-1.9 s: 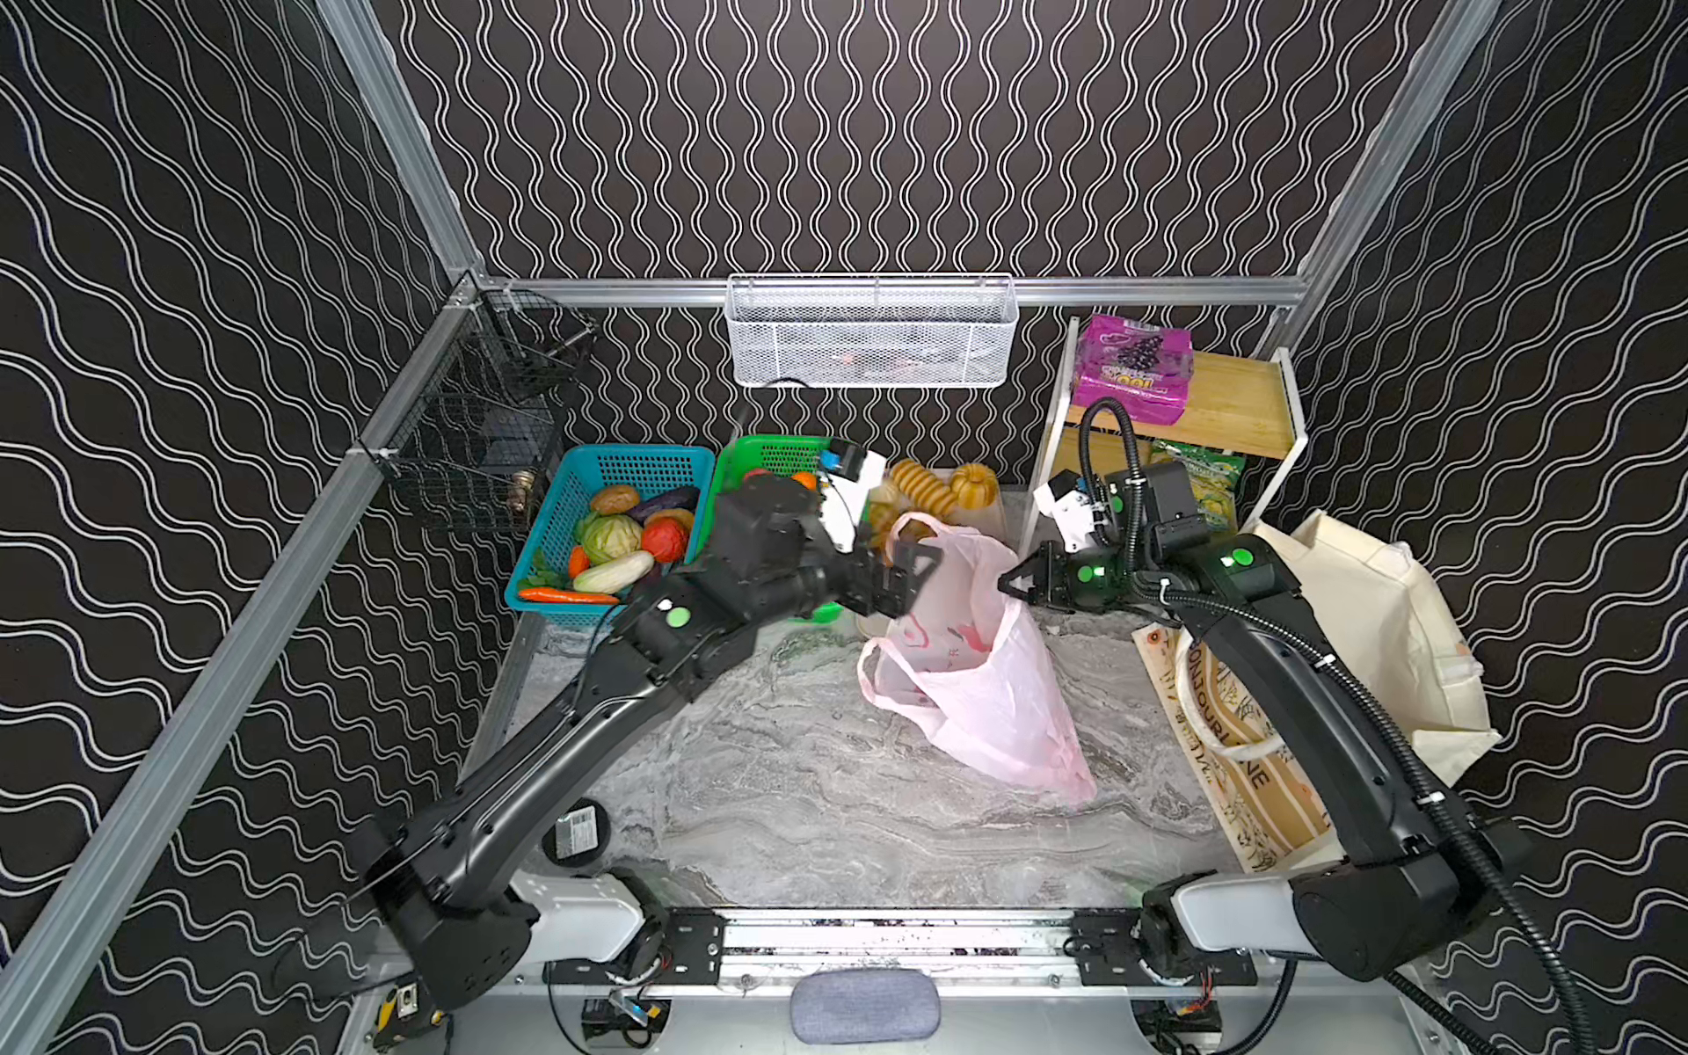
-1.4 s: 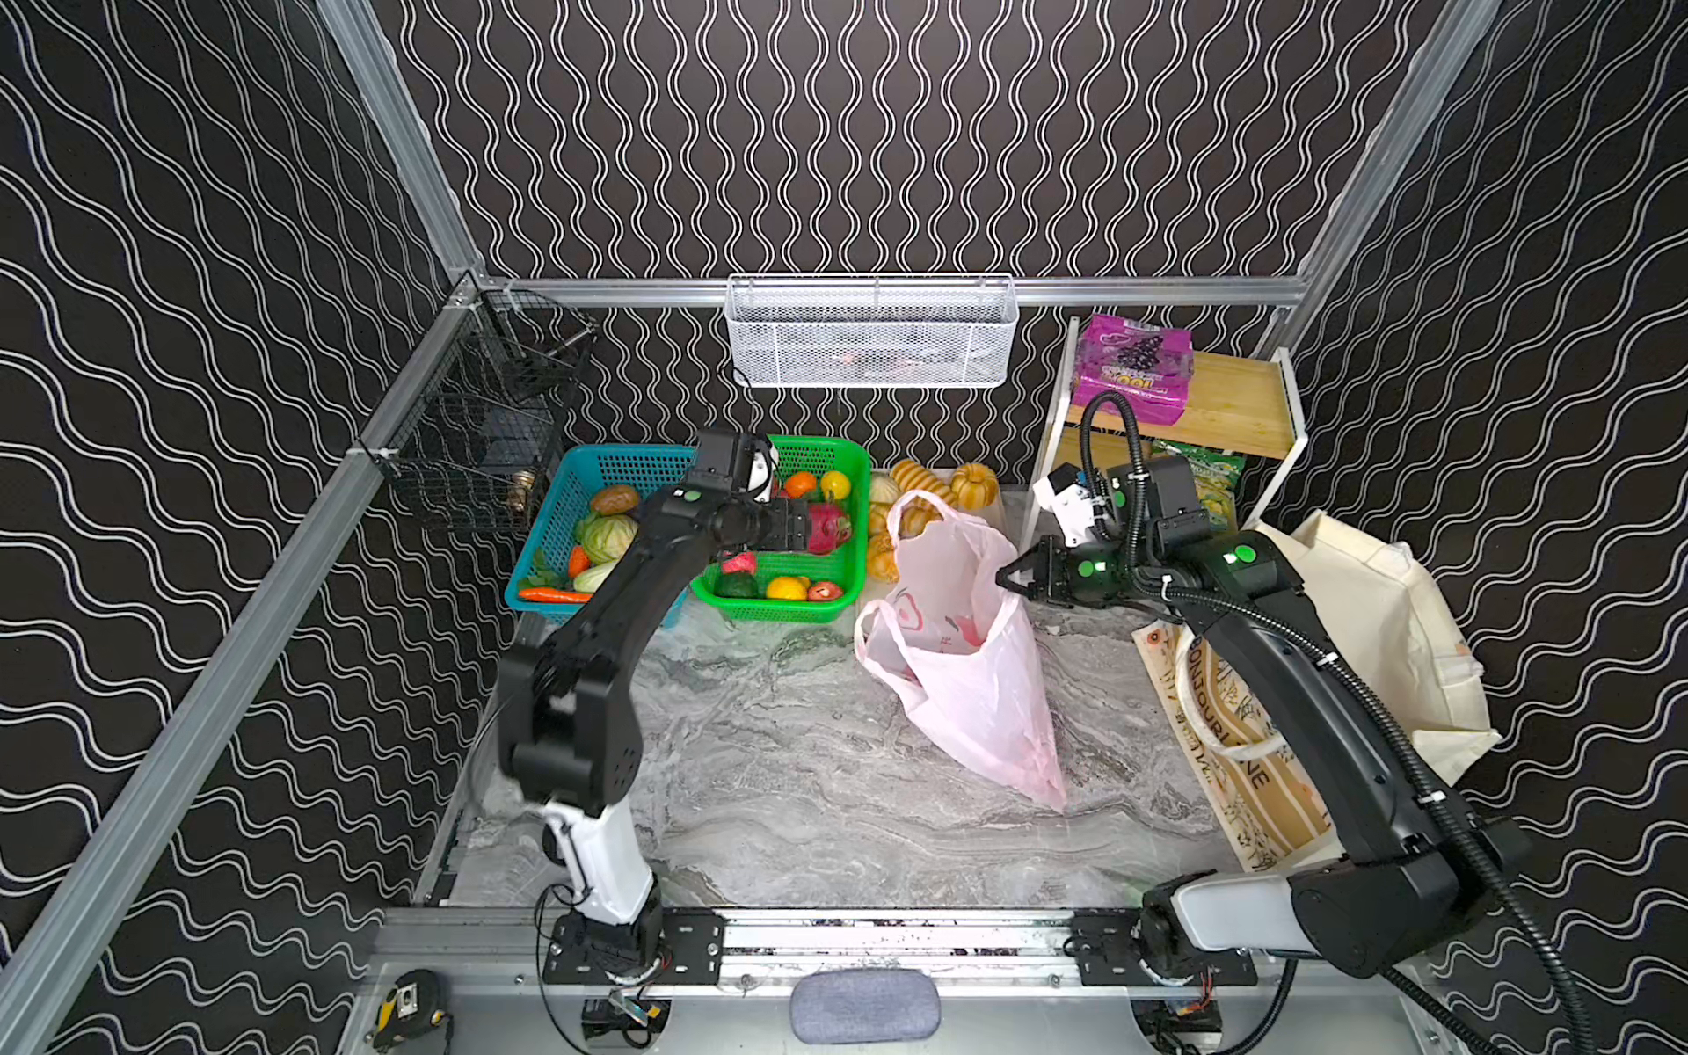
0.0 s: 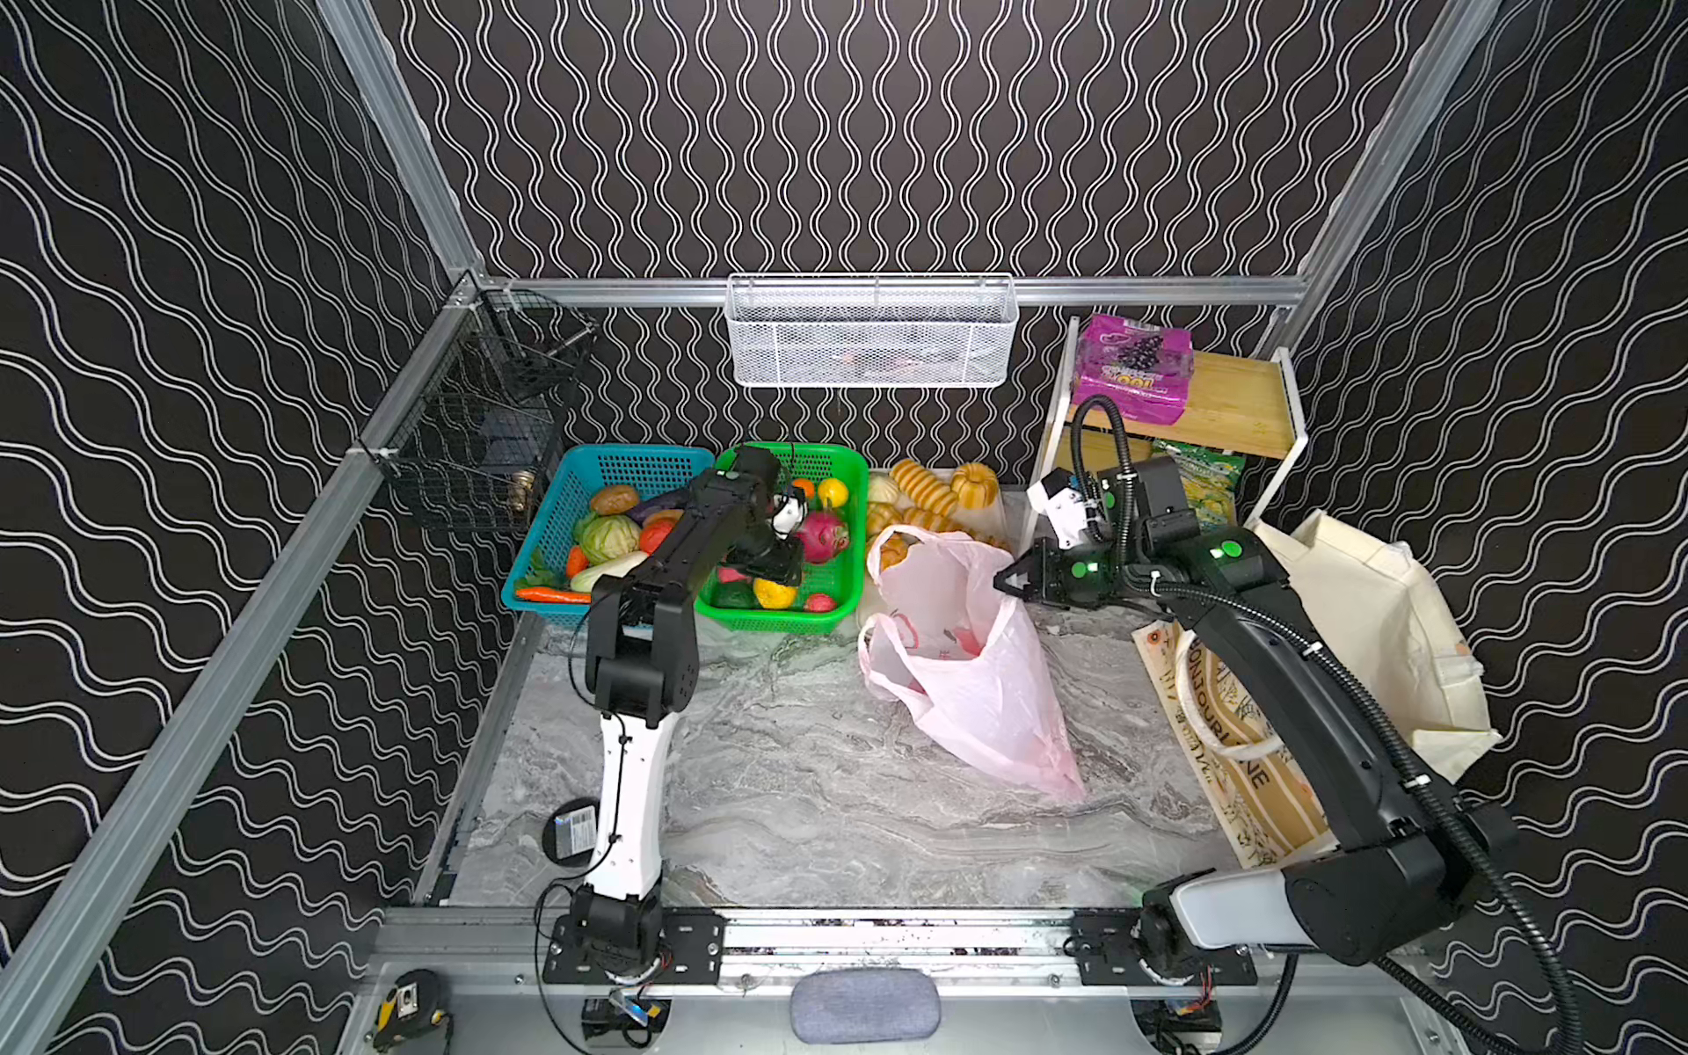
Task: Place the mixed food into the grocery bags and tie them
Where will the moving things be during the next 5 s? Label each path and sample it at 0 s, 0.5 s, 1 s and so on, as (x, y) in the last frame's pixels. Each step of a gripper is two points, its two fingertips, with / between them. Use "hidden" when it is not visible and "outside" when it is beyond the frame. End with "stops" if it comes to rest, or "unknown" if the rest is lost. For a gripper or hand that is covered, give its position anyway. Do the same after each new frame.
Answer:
yellow mango: (773, 591) (775, 549) (926, 588) (942, 615) hidden hidden hidden hidden hidden hidden hidden
robot's left gripper: (775, 575)/(797, 581) (772, 525)/(798, 529) (917, 558)/(936, 575) (934, 575)/(966, 600) (907, 535)/(962, 576) (760, 506)/(812, 511) (758, 531)/(797, 529) (783, 527)/(799, 519) (795, 526)/(807, 518) stops

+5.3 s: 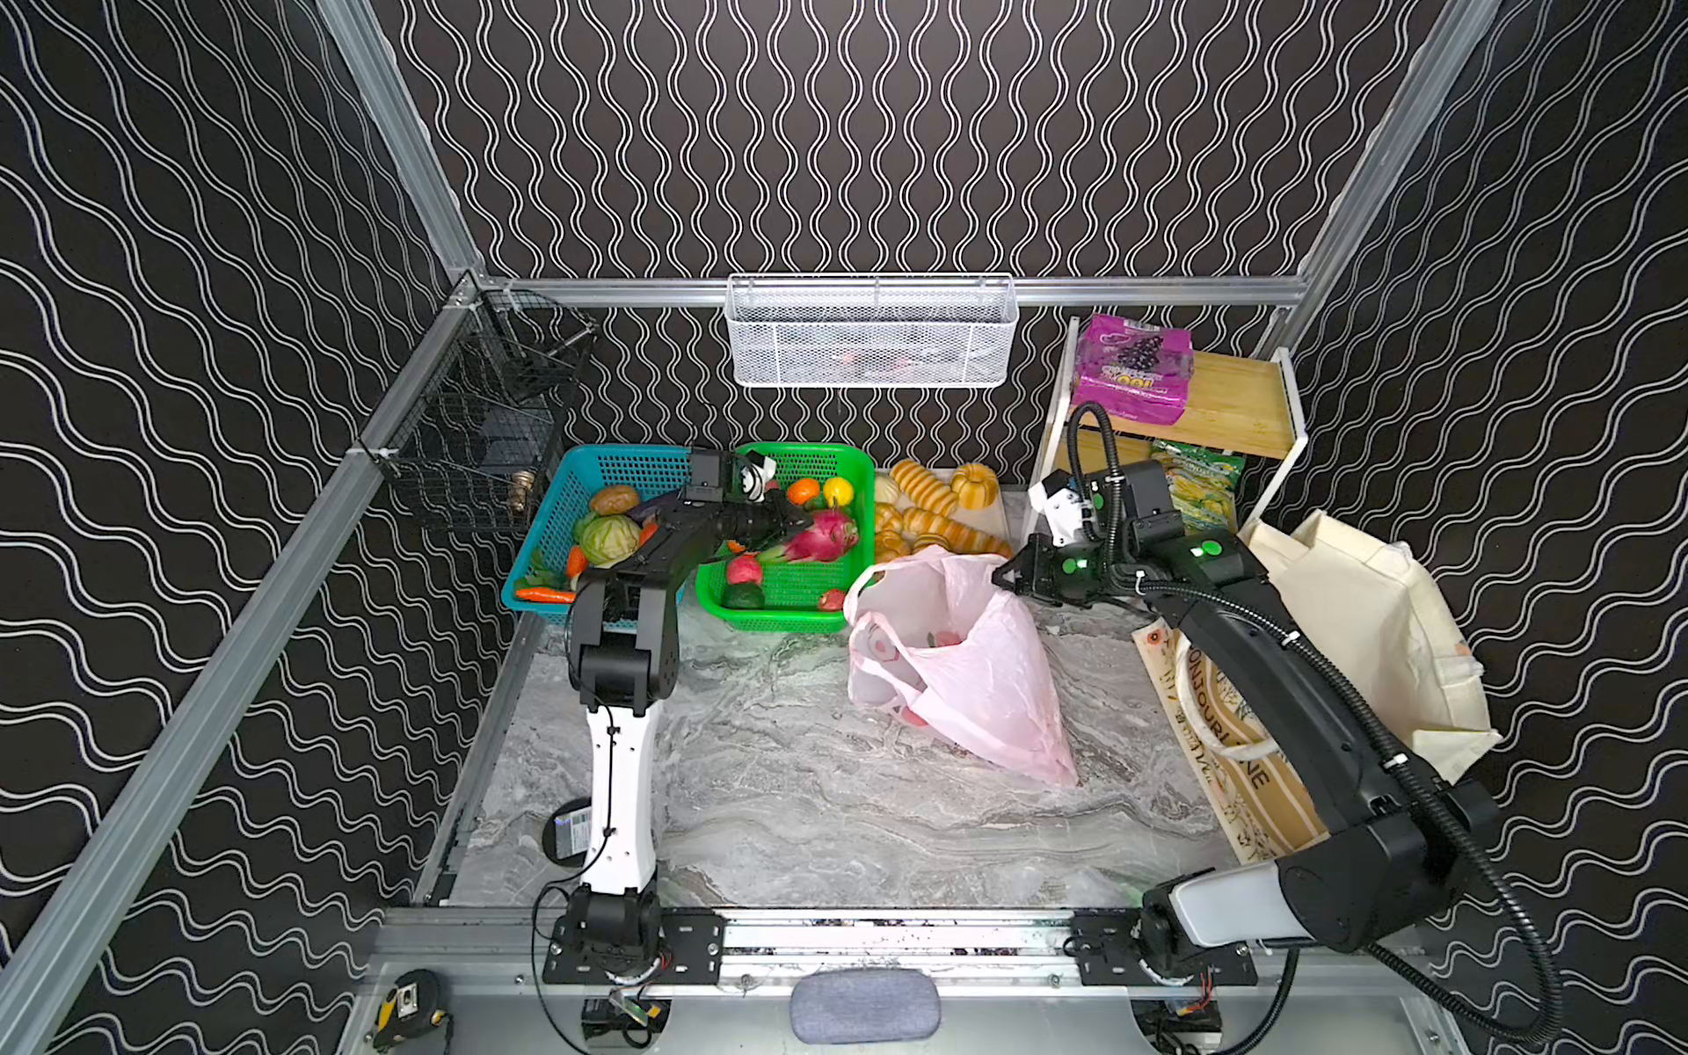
pink dragon fruit: (818, 538) (812, 488) (849, 515) (913, 577) (940, 610) (943, 627) (949, 629) (947, 630) (935, 634) (924, 639) (937, 655)
robot's left gripper: (809, 520)/(812, 518) (811, 465)/(811, 465) (817, 458)/(817, 458) (946, 573)/(946, 573) (931, 575)/(931, 575) (975, 605)/(976, 605) (978, 597)/(1019, 617) (997, 598)/(1043, 624) (959, 583)/(1009, 614) (953, 580)/(1010, 618) (1008, 637)/(1024, 651)

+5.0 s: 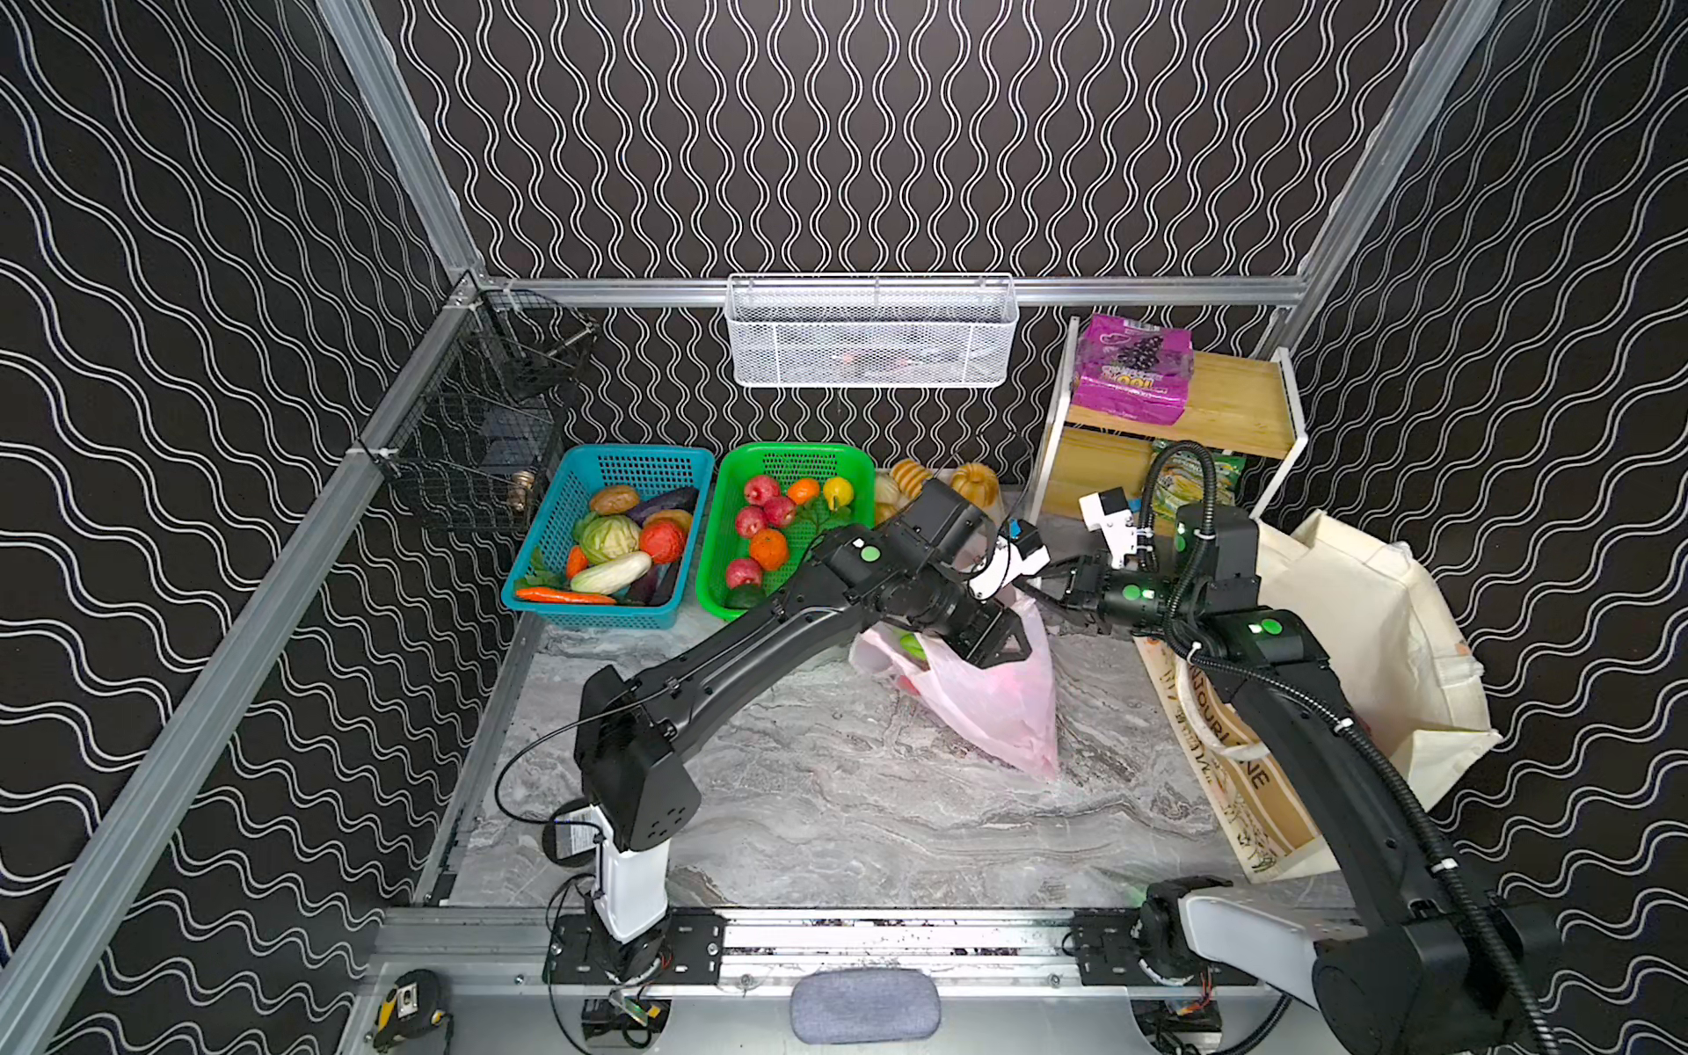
pink plastic bag: (976, 675) (988, 682) (994, 688) (1017, 682) (1000, 692) (995, 690) (992, 679) (971, 676) stops
pink dragon fruit: (936, 654) (939, 667) (936, 691) (923, 728) (938, 707) (944, 707) hidden (926, 662) hidden hidden hidden
robot's left gripper: (1005, 633)/(1028, 653) (971, 616)/(1023, 659) (982, 668)/(1028, 710) (951, 696)/(993, 745) (974, 622)/(1035, 657) (974, 609)/(1026, 639) (964, 643)/(985, 656) (968, 602)/(1028, 631) (918, 552)/(982, 590) (874, 607)/(911, 635) (881, 641)/(894, 650)
robot's right gripper: (1015, 579)/(1015, 579) (1023, 578)/(1023, 578) (1041, 576)/(1041, 576) (1084, 587)/(1084, 587) (1027, 598)/(1027, 598) stops

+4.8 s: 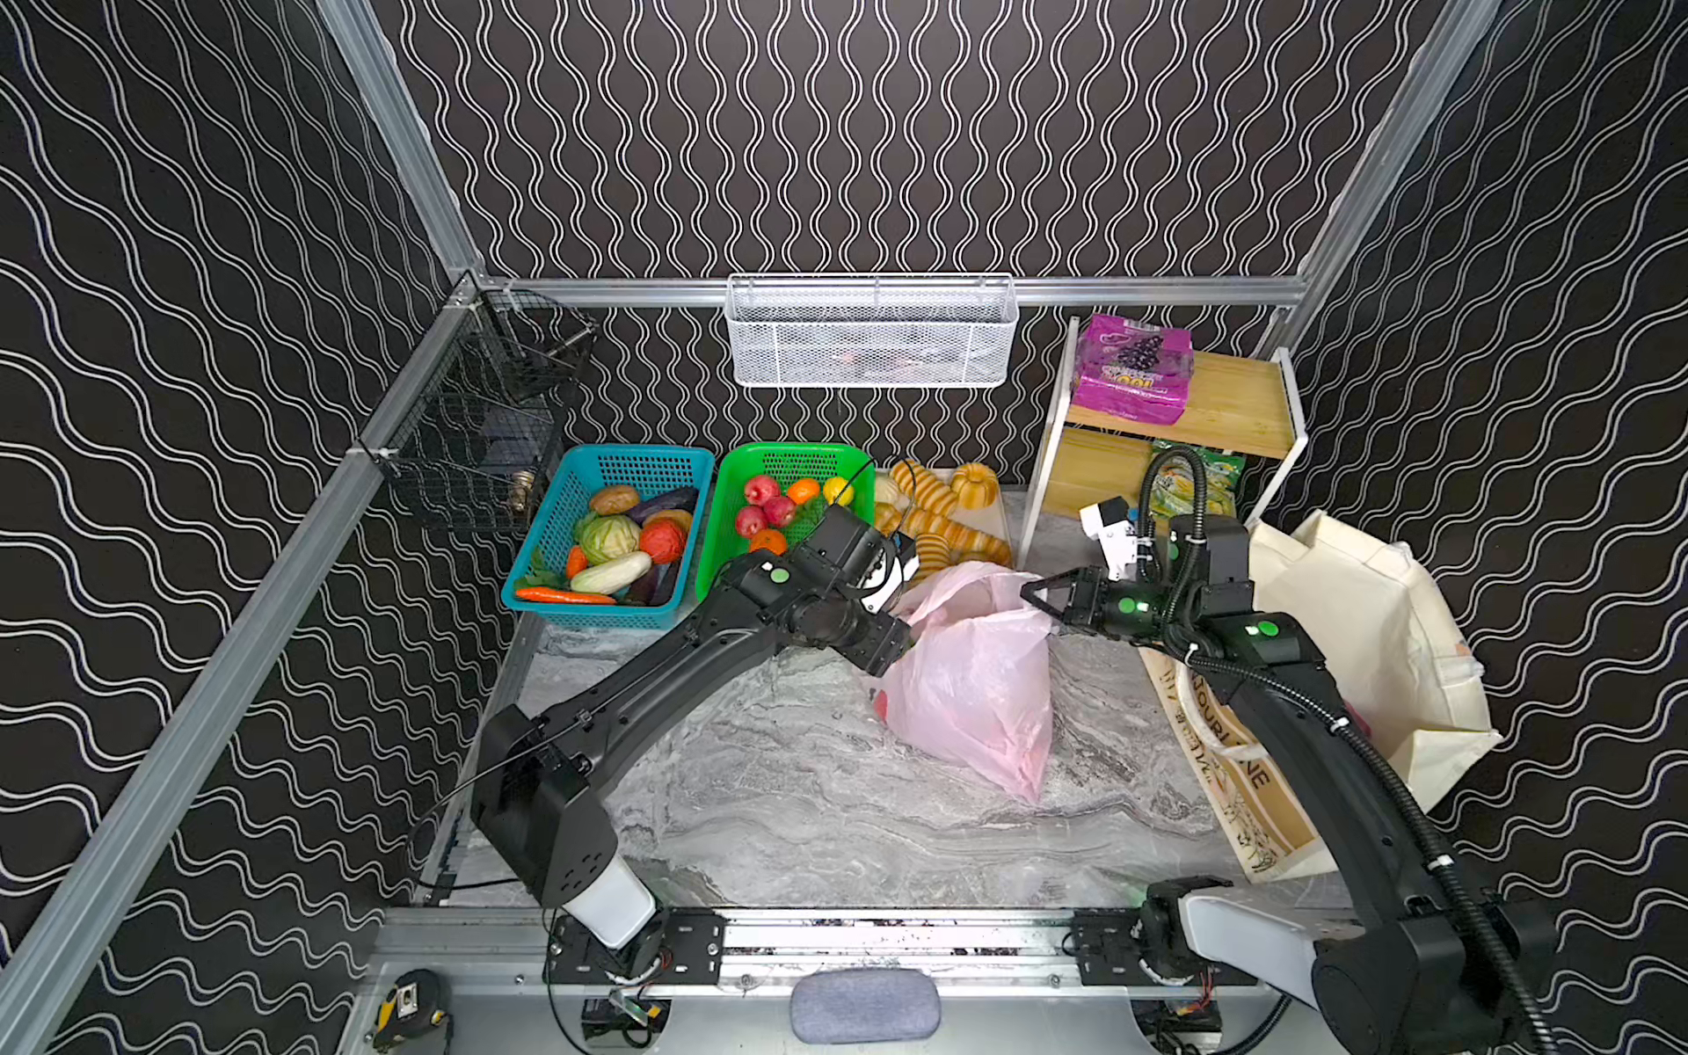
pink plastic bag: (971, 678) (974, 678) (983, 680) (969, 680) (966, 682) (970, 685) (952, 678) (860, 691) (857, 691) (862, 691) (892, 683)
yellow mango: hidden hidden (955, 693) (947, 683) (947, 683) hidden (923, 680) hidden hidden hidden hidden
pink dragon fruit: hidden hidden (965, 713) (938, 698) (946, 694) (952, 694) (955, 691) (852, 704) (847, 702) (847, 699) (876, 683)
robot's left gripper: (864, 624)/(904, 651) (901, 622)/(901, 623) (906, 616)/(906, 616) (911, 599)/(911, 599) (908, 583)/(908, 583) (900, 576)/(900, 576) (855, 555)/(855, 555) (832, 561)/(832, 561) (834, 559)/(834, 559) (820, 560)/(820, 560) (805, 568)/(806, 568)
robot's right gripper: (1023, 590)/(1023, 590) (1025, 589)/(1025, 589) (1013, 557)/(1016, 557) (1047, 601)/(1068, 595) (938, 727)/(953, 703) (948, 708)/(973, 686) (990, 685)/(990, 685) (965, 631)/(993, 618) (890, 652)/(939, 642) (907, 640)/(942, 638) (957, 603)/(957, 603)

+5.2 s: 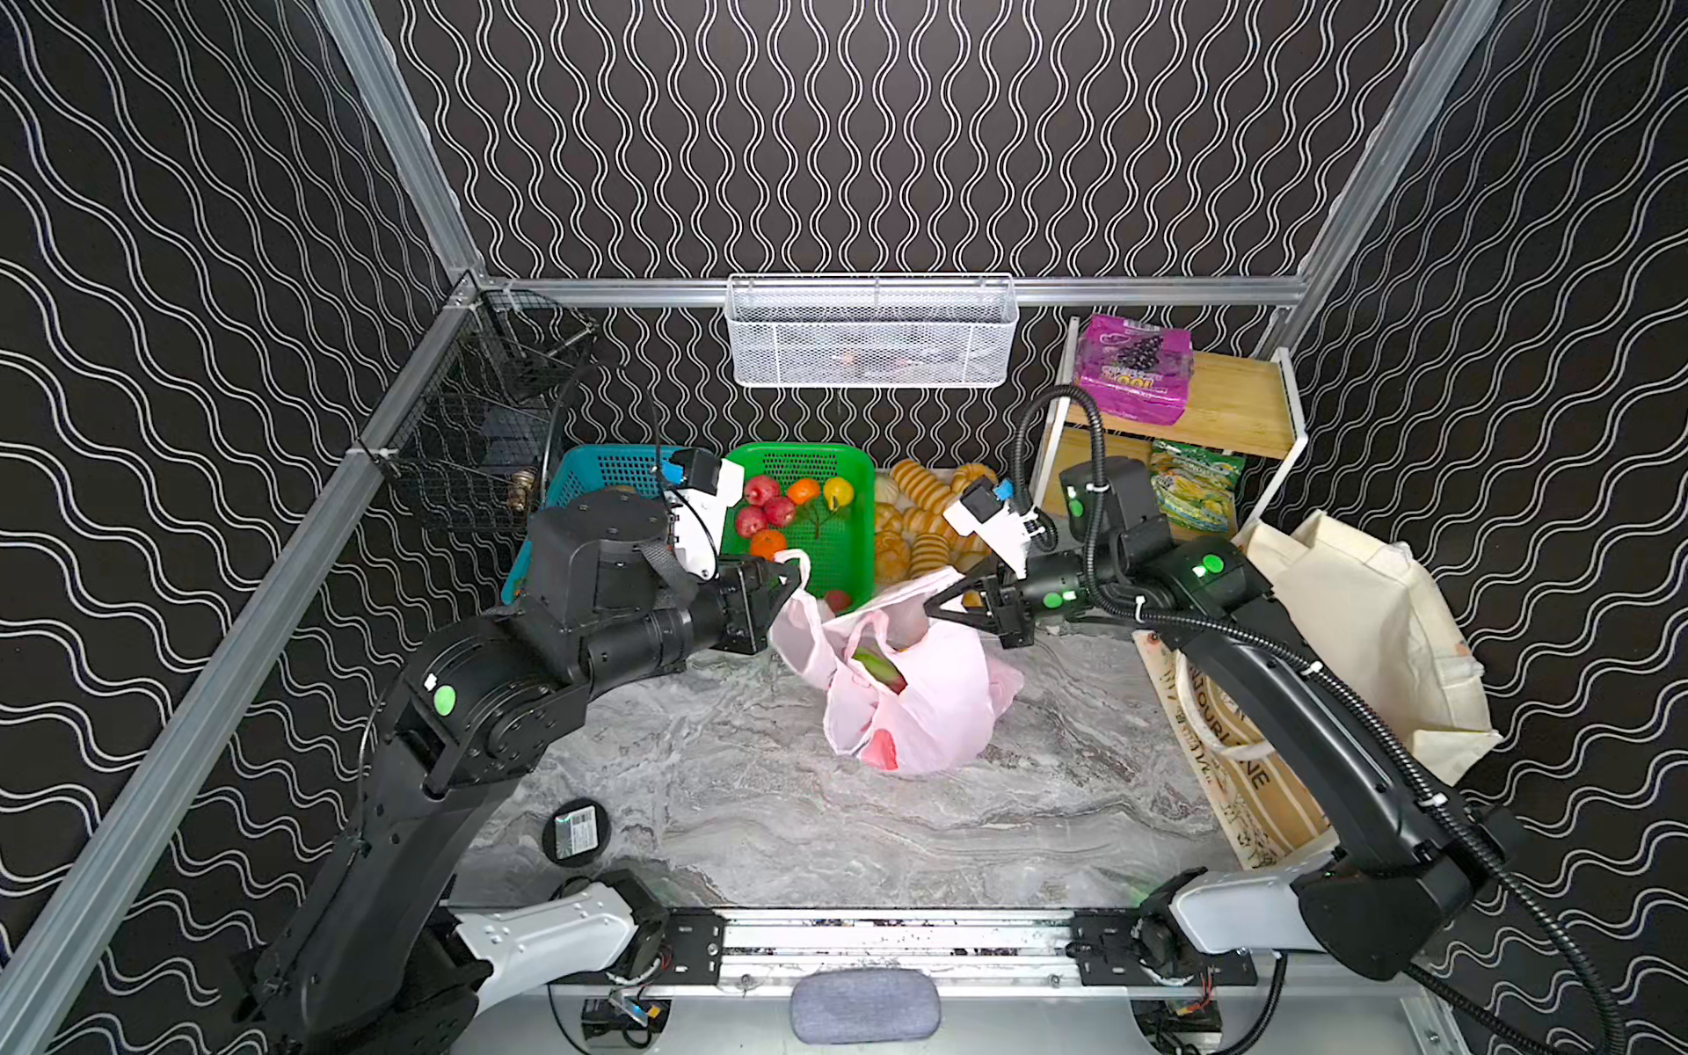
pink plastic bag: (902, 680) (870, 702) (853, 717) (852, 722) (860, 722) (875, 716) (881, 698) stops
robot's left gripper: (798, 574)/(798, 574) (826, 609)/(826, 609) (823, 597)/(823, 597) (818, 594)/(818, 594) (812, 592)/(812, 592) (816, 593)/(817, 593) (831, 591)/(831, 591) (836, 572)/(836, 572) (844, 560)/(844, 560) stops
robot's right gripper: (928, 607)/(928, 607) (916, 614)/(926, 608) (934, 642)/(949, 607) (871, 703)/(878, 658) (912, 692)/(912, 692) (939, 659)/(939, 659) (983, 626)/(983, 626) (991, 598)/(991, 598) (927, 624)/(945, 587) (897, 695)/(910, 623) (888, 688)/(911, 618)

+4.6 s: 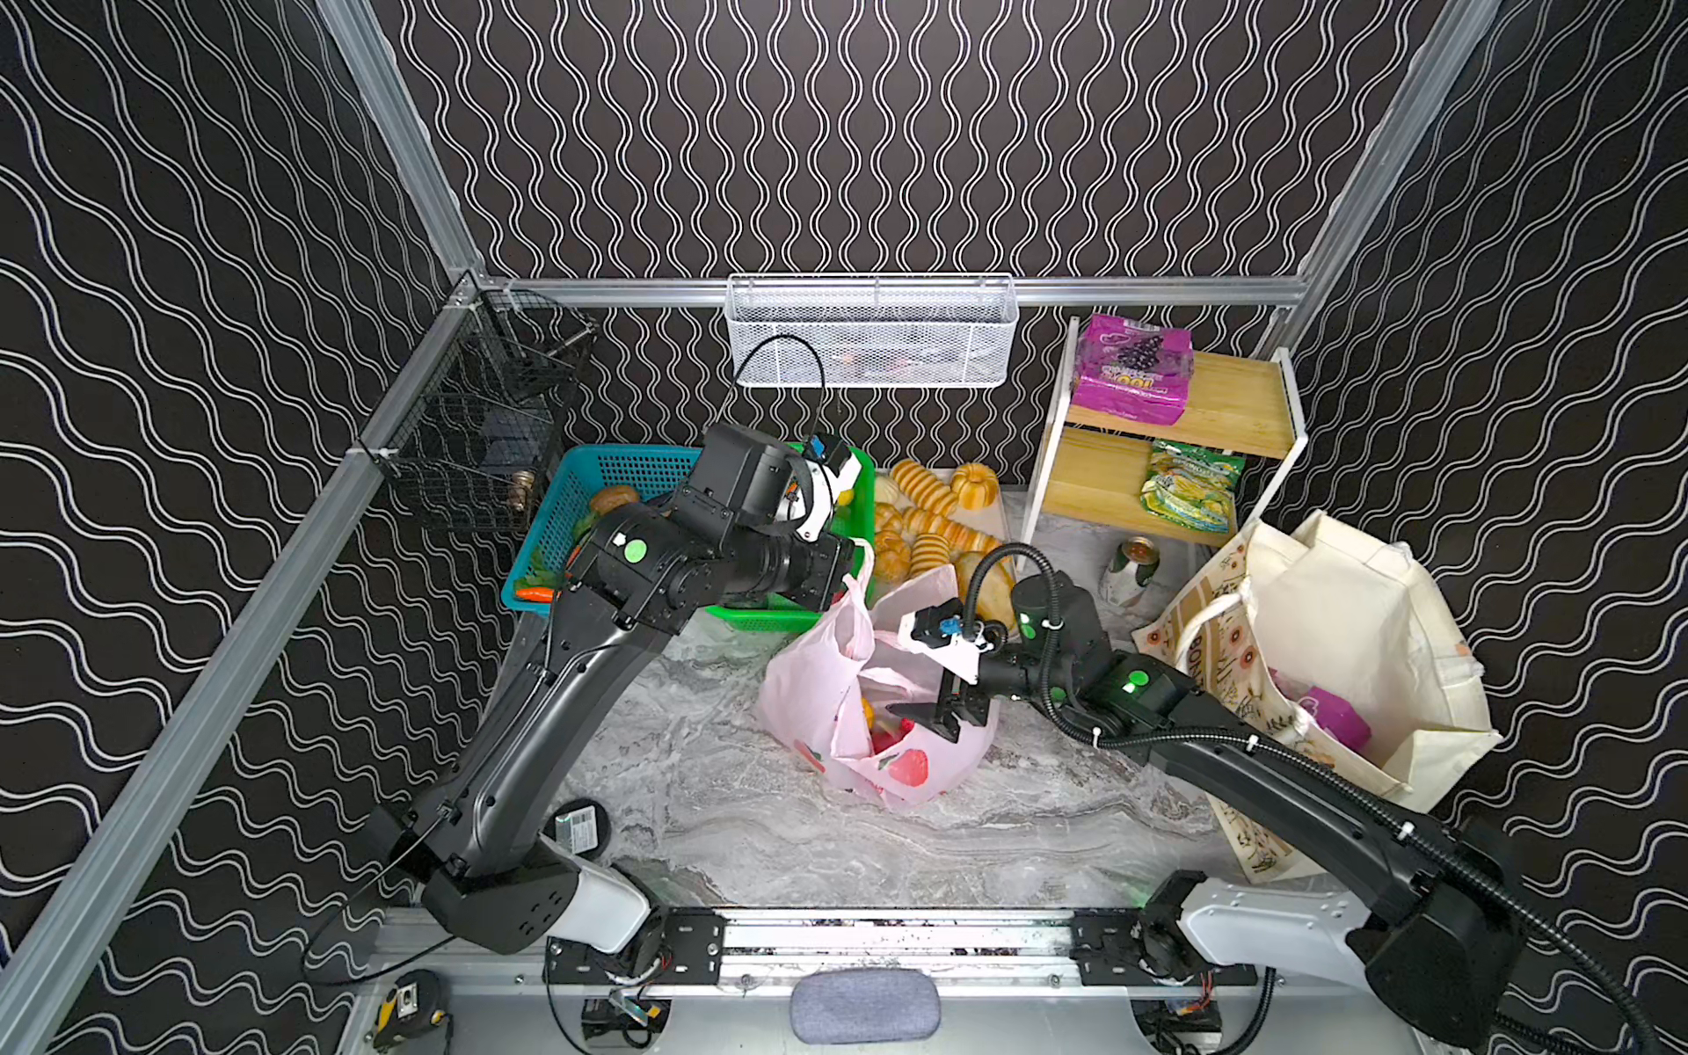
pink plastic bag: (881, 691) (881, 691) (885, 684) (889, 678) (920, 697) (909, 719) stops
robot's left gripper: (850, 562)/(850, 562) (852, 563)/(852, 563) (851, 563)/(851, 563) (865, 604)/(865, 604) (908, 626)/(908, 626) (926, 615)/(926, 615) (942, 610)/(942, 610) (949, 612)/(949, 612) (960, 614)/(960, 614) (959, 611)/(959, 612) (907, 585)/(965, 639)
robot's right gripper: (891, 704)/(907, 628) (887, 689)/(906, 626) (912, 659)/(912, 659) (950, 605)/(950, 605) (916, 599)/(916, 599) (913, 633)/(913, 633) (918, 661)/(923, 645) (931, 672)/(947, 620) (918, 676)/(935, 615) (922, 663)/(929, 639) (935, 652)/(935, 652)

